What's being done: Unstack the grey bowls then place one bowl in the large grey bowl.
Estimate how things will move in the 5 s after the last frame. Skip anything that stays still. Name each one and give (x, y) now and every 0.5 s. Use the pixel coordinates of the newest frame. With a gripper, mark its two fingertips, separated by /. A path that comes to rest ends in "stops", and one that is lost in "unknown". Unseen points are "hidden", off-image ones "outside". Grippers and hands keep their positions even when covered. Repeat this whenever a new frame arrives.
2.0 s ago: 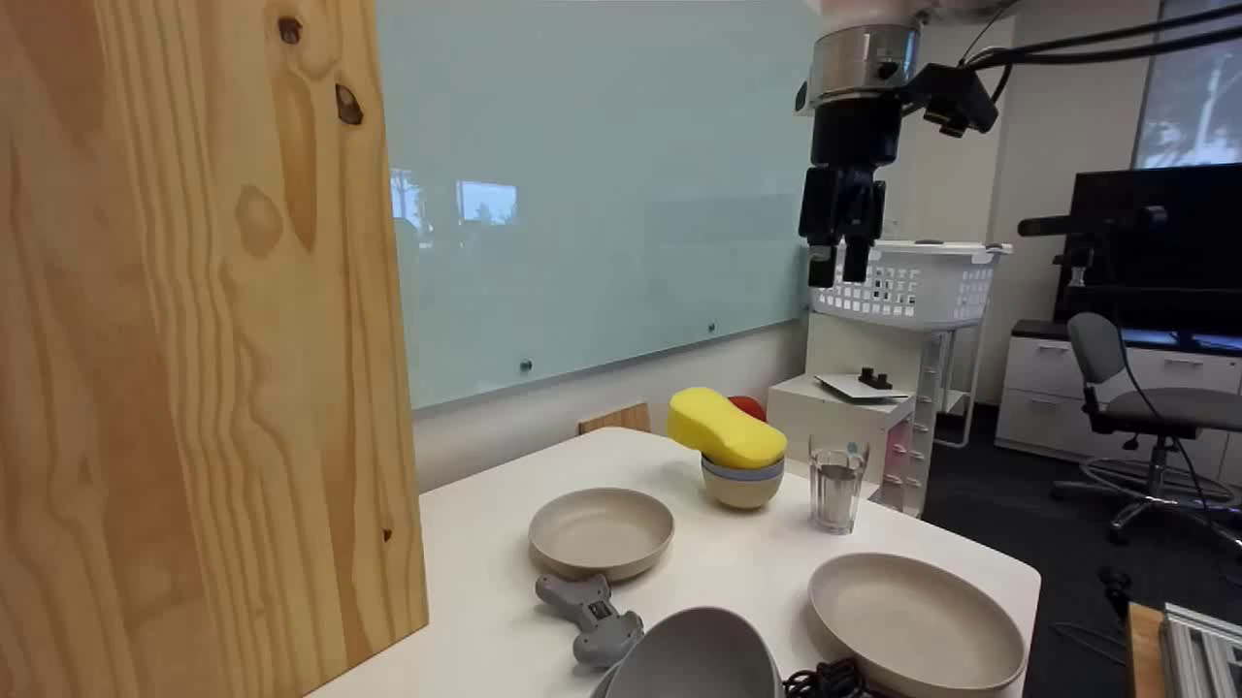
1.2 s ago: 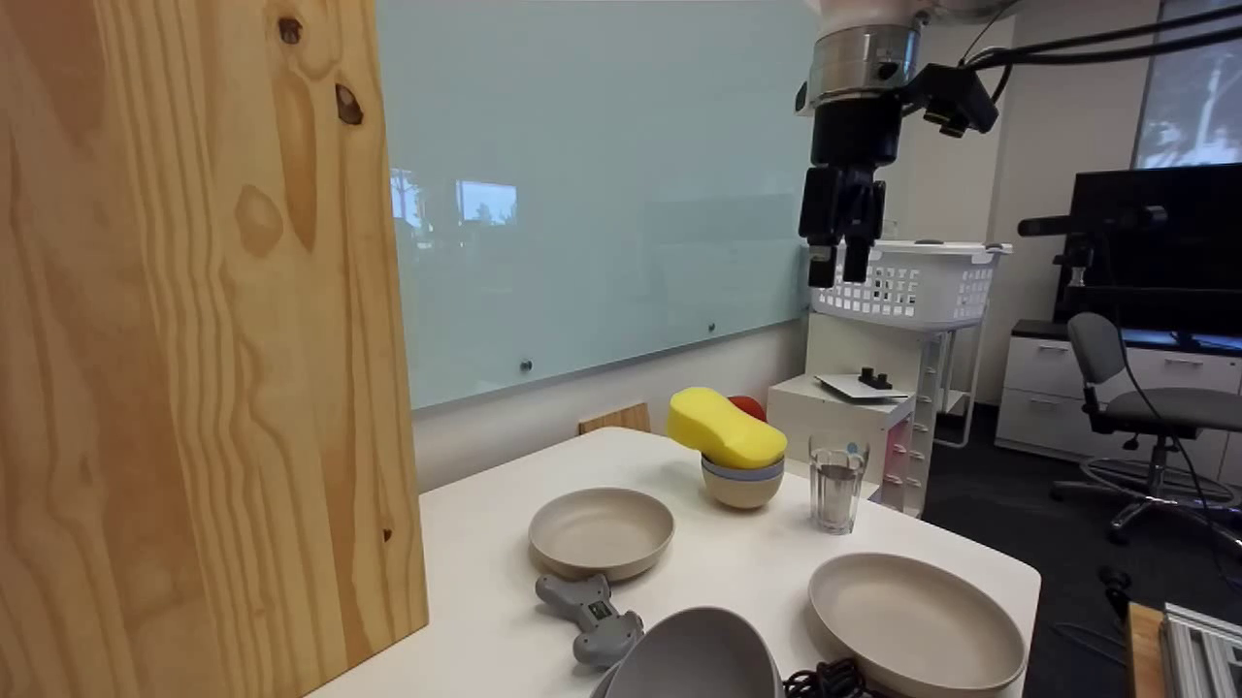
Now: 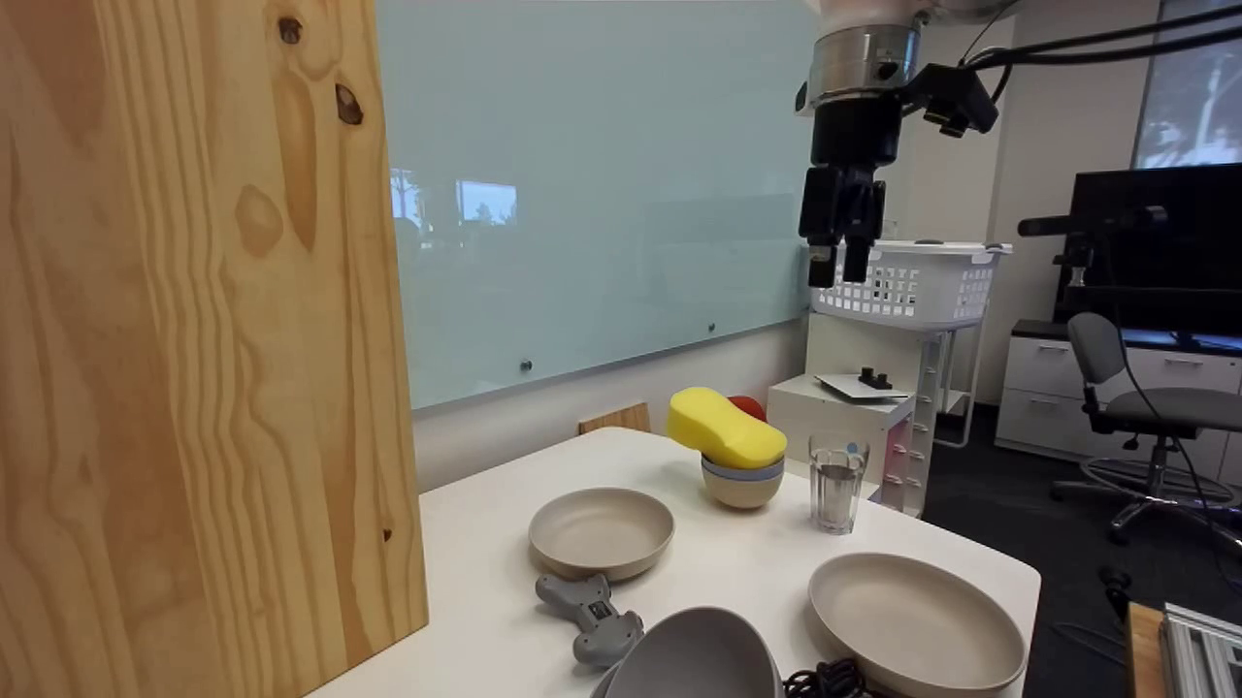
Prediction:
gripper: (851, 279)/(821, 284) (844, 271)/(813, 277) (776, 260)/(742, 265) (663, 298)/(618, 284) (661, 266)/(610, 238) (664, 328)/(609, 305) (693, 393)/(634, 375) (709, 434)/(655, 431) (694, 469)/(639, 471) (676, 484)/(617, 487) (692, 537)/(629, 553)

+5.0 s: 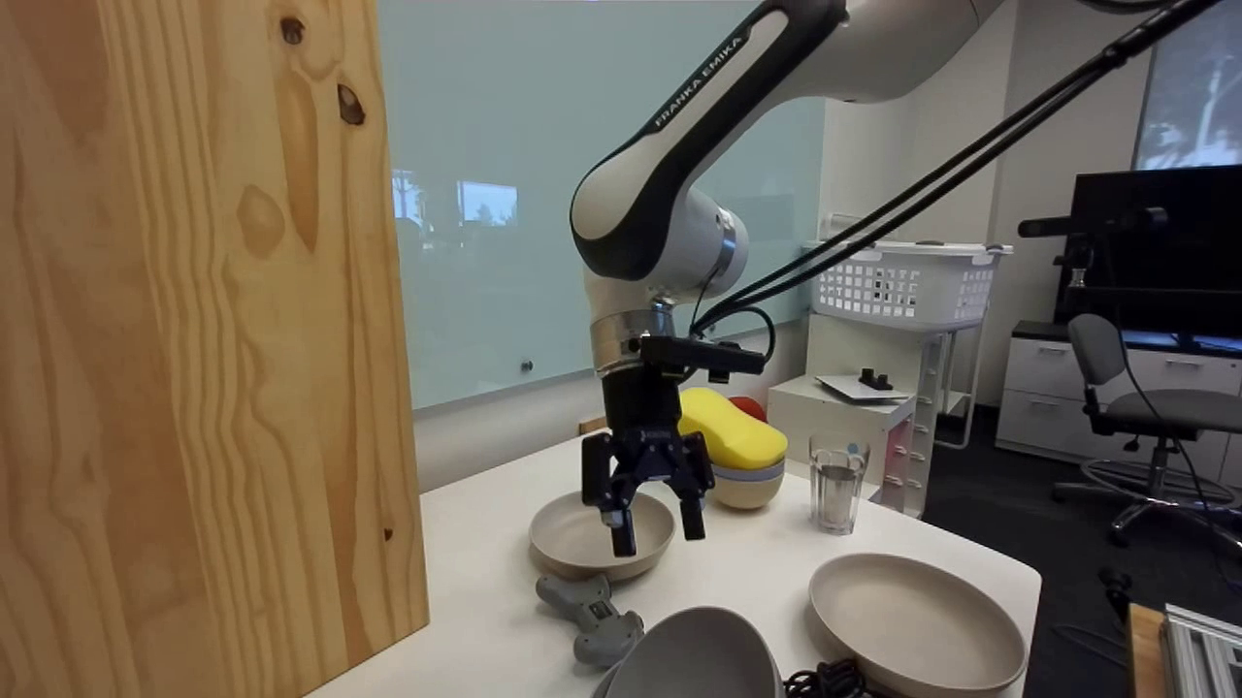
grey bowl: (693, 681) (693, 681) (693, 681) (693, 681) (693, 681) (693, 681) (693, 681) (683, 678) (662, 671) (623, 618) (620, 530)
gripper: (692, 537)/(629, 553) (722, 567)/(660, 588) (775, 595)/(715, 624) (810, 572)/(758, 604) (806, 563)/(756, 596) (776, 565)/(725, 598) (772, 596)/(720, 633) (763, 624)/(732, 645) (739, 631)/(736, 633) (685, 577)/(683, 578) (681, 495)/(678, 496)

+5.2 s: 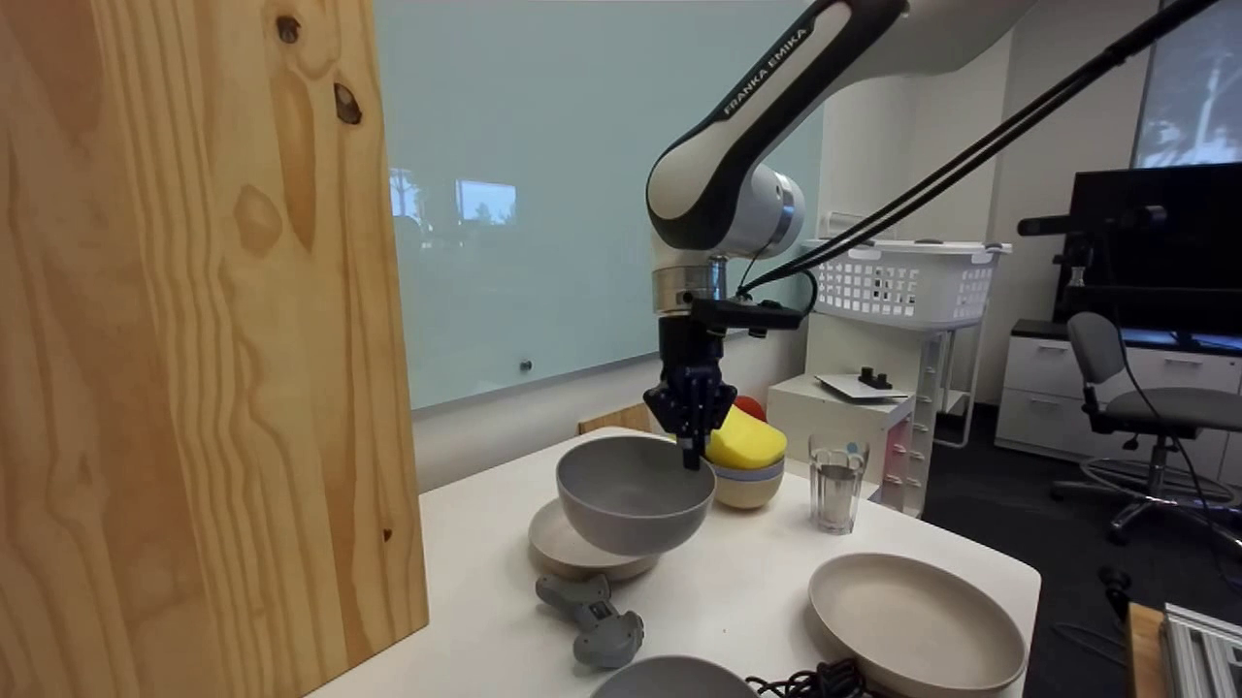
grey bowl: (635, 494) (642, 441) (635, 427) (624, 443) (613, 459) (606, 478) (609, 503) (619, 521) stops
gripper: (695, 469)/(693, 469) (699, 421)/(697, 422) (690, 410)/(688, 410) (678, 411)/(676, 412) (662, 430)/(660, 430) (657, 462)/(655, 462) (663, 481)/(660, 481) (674, 501)/(672, 501) (671, 506)/(669, 506) (669, 496)/(659, 499) (663, 470)/(629, 479)

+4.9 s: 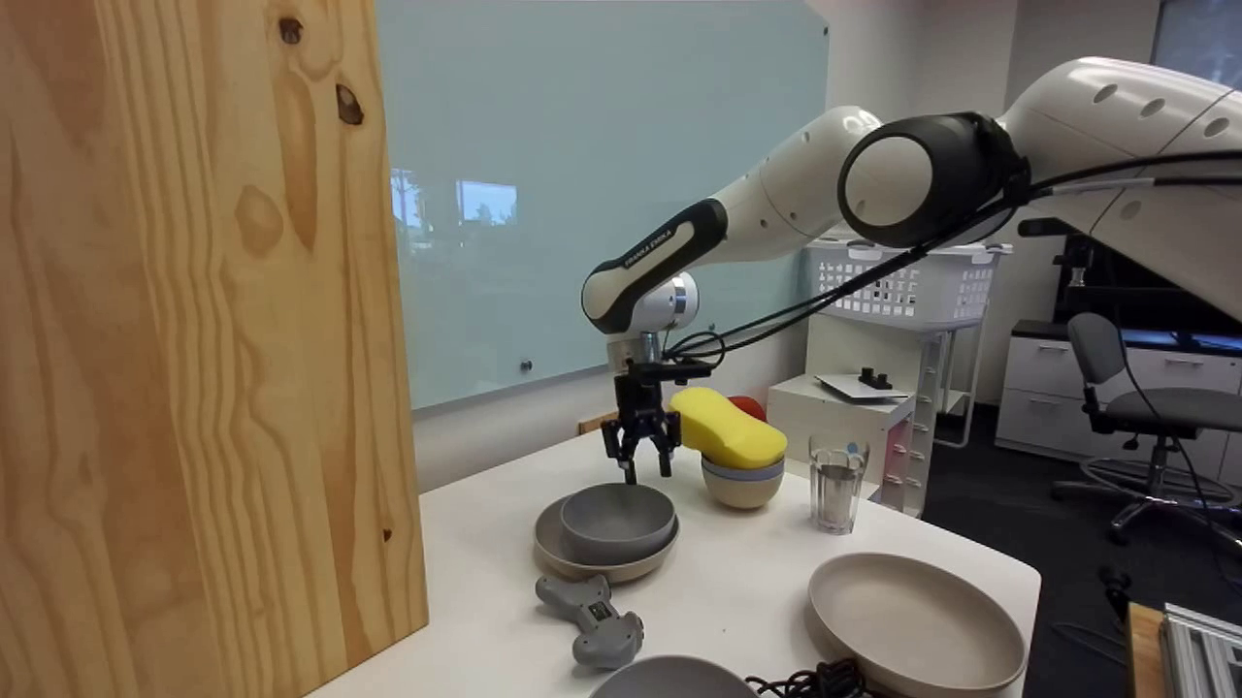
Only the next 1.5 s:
gripper: (667, 477)/(636, 485) (635, 396)/(589, 402) (635, 354)/(582, 359) (666, 348)/(607, 355)

